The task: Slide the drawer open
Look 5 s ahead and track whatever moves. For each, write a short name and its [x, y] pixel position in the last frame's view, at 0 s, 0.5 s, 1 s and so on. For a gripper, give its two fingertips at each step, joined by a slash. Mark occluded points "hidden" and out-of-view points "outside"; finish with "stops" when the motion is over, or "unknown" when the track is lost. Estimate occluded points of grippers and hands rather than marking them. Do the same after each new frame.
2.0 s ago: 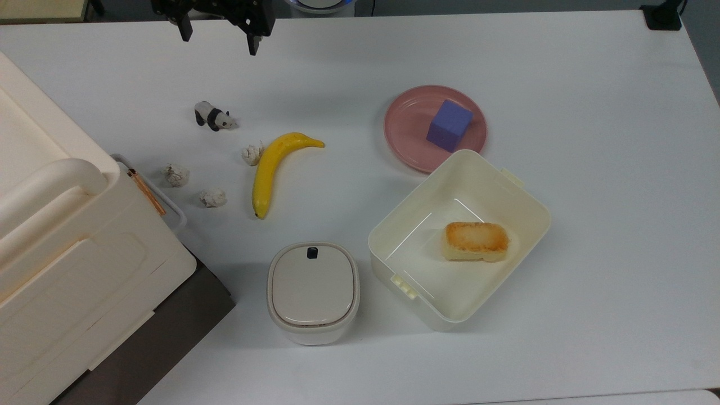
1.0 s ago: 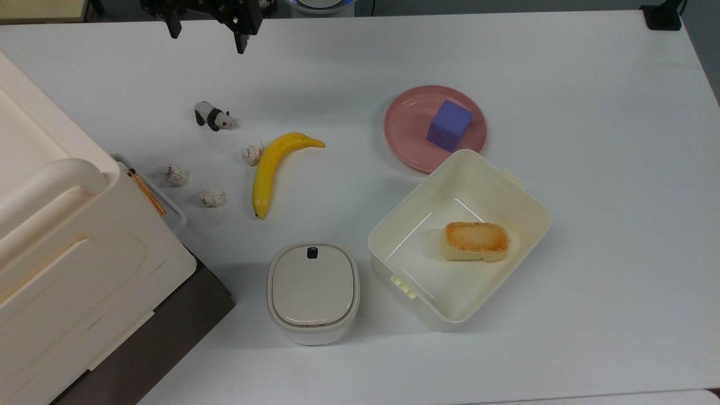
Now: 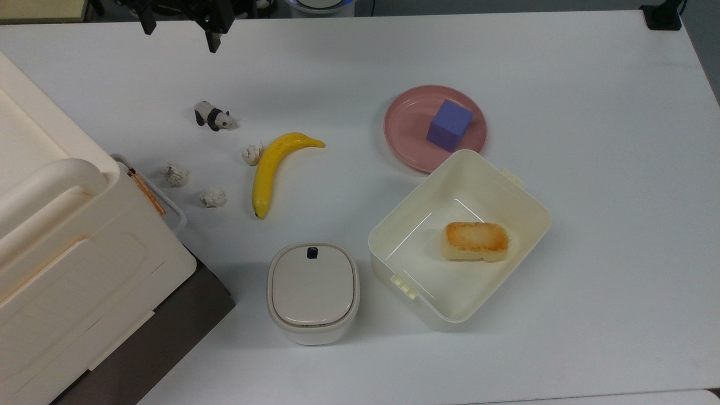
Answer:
gripper: [155, 32]/[213, 48] [151, 30]/[210, 47] [163, 24]/[223, 39] [169, 25]/[229, 40] [175, 37]/[234, 51] [188, 52]/[246, 64] [205, 65]/[264, 70] stops

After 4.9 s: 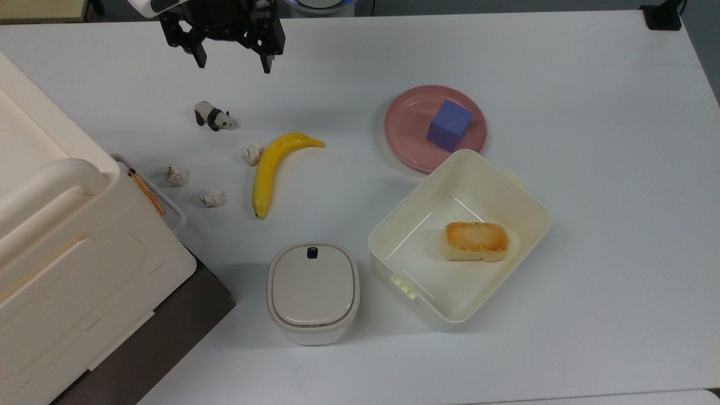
wooden drawer with white handle: [100, 224] [100, 224] [100, 224] [100, 224] [100, 224] [100, 224] [100, 224] [101, 223] [111, 217] [138, 198] [164, 180]
gripper: [207, 64]/[265, 69] [208, 70]/[265, 75] [223, 86]/[249, 89] [202, 99]/[235, 95] [169, 121]/[226, 103] [146, 171]/[199, 152] [128, 177]/[183, 159] [141, 189]/[194, 170] [162, 189]/[212, 168] [197, 172]/[242, 147] [237, 144]/[278, 117]

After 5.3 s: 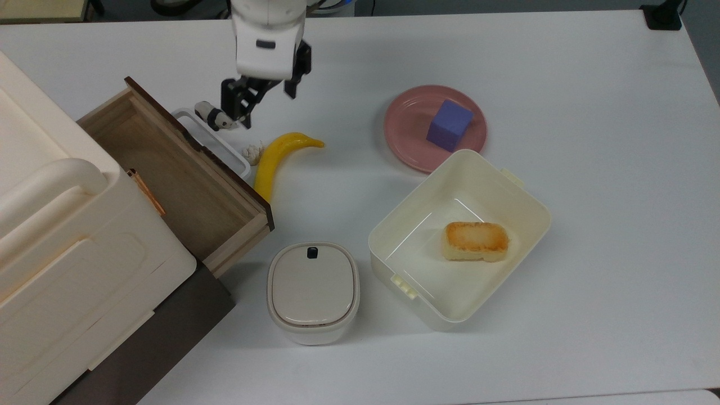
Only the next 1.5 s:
gripper: [247, 124]/[290, 97] [276, 82]/[335, 79] [266, 51]/[324, 60] [267, 54]/[326, 63]

